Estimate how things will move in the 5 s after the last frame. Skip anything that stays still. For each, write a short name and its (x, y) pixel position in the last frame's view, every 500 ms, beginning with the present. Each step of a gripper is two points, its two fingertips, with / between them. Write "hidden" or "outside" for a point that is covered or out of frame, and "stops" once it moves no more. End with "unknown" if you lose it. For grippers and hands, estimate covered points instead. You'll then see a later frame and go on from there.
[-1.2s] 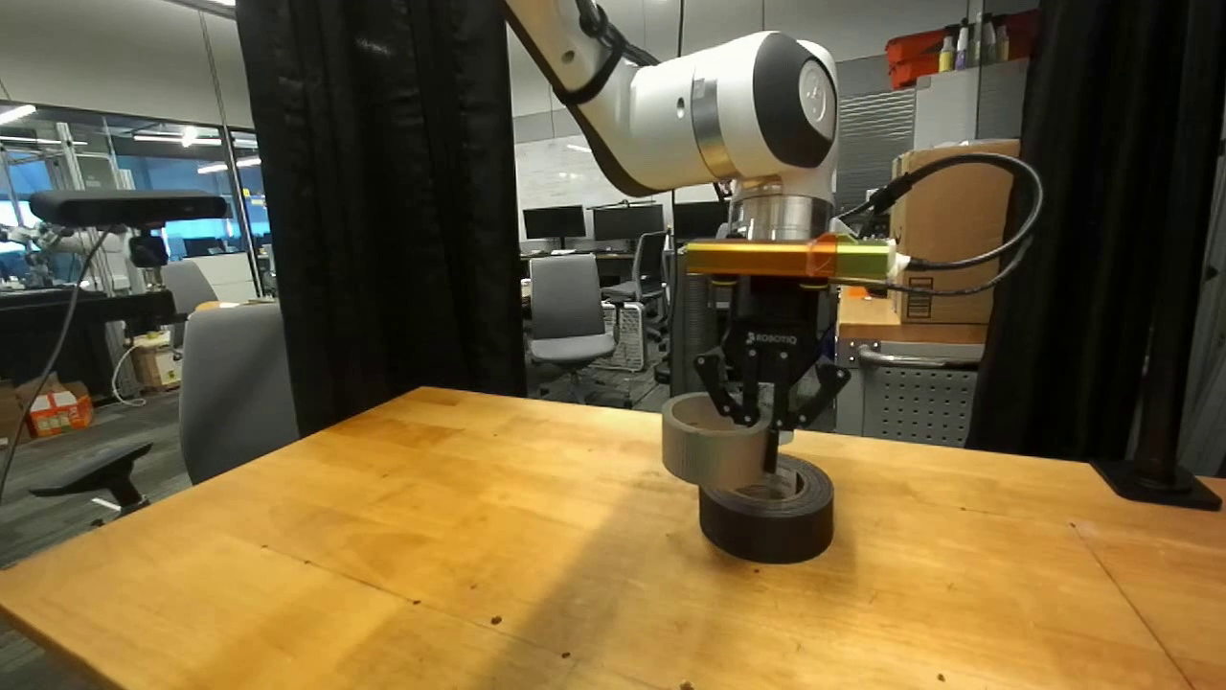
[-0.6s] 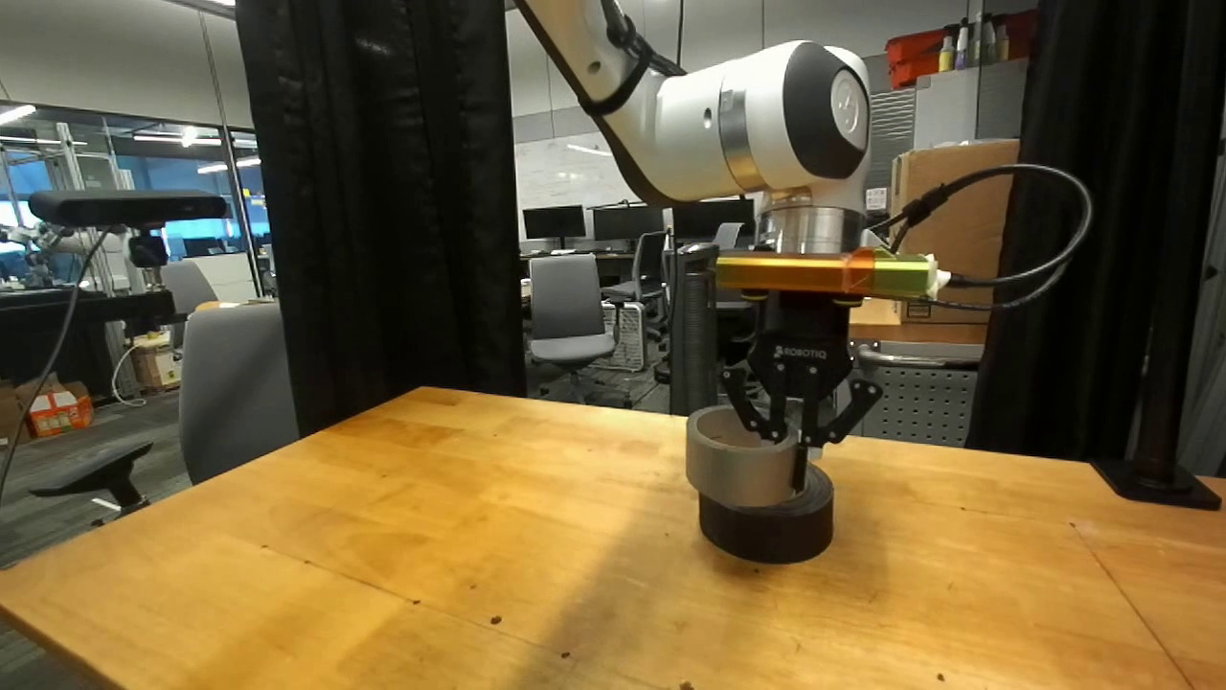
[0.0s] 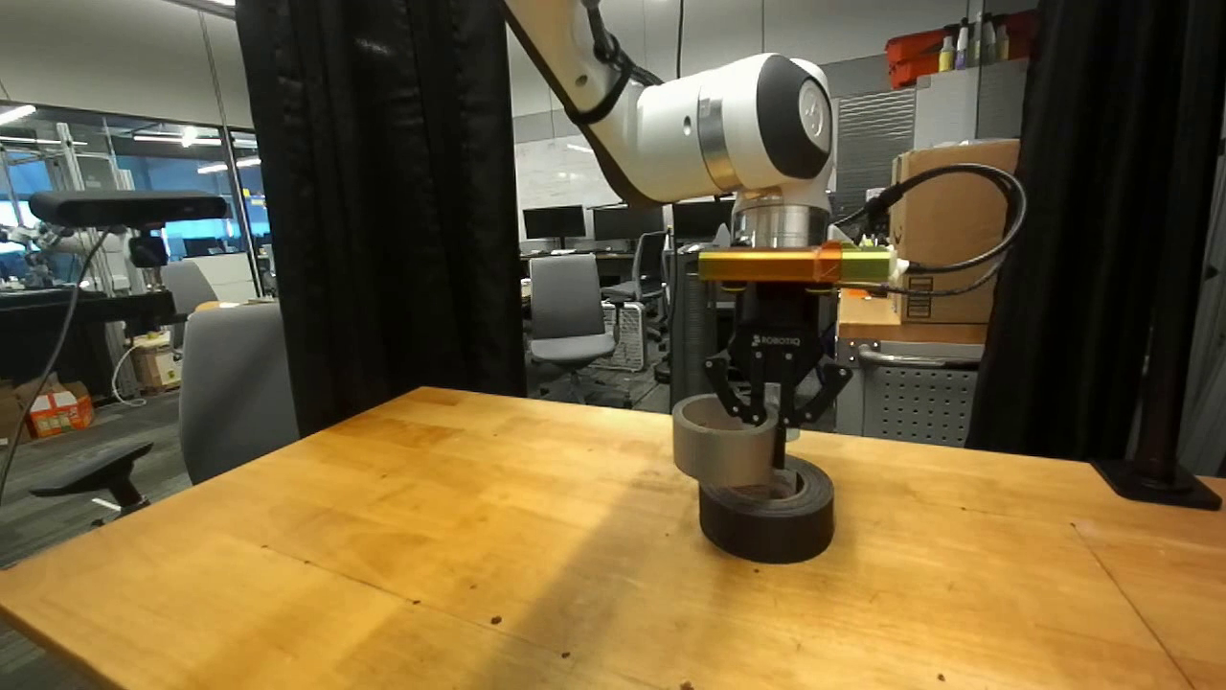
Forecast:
silver duct tape roll: (724, 441) (739, 432) (754, 423) (771, 423) (757, 422) (726, 431) (743, 459) (751, 471) stops
gripper: (779, 470)/(763, 469) (797, 448)/(783, 447) (808, 445)/(793, 444) (825, 452)/(810, 450) (811, 451)/(796, 449) (775, 457)/(761, 455) (804, 501)/(788, 498) (820, 503)/(773, 495) (820, 503)/(773, 494) (820, 503)/(773, 494) (835, 506)/(759, 492)

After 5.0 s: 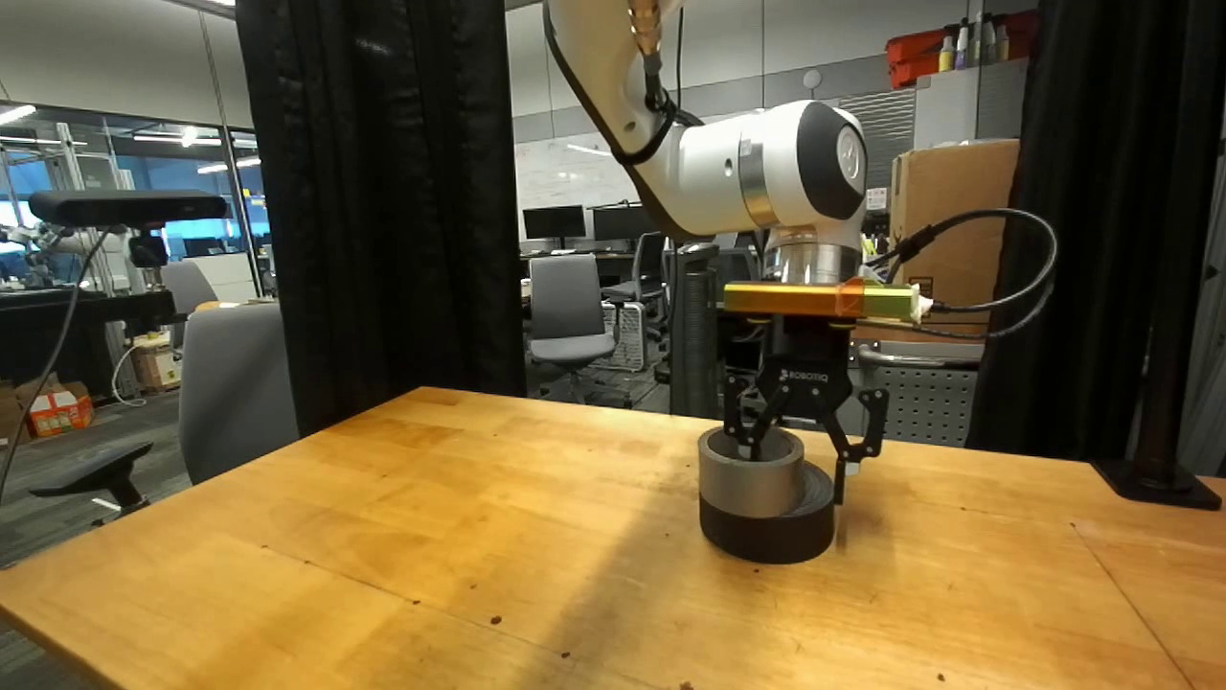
gripper: (835, 506)/(759, 492) (841, 506)/(753, 490) (865, 506)/(763, 489) (887, 513)/(780, 494) stops

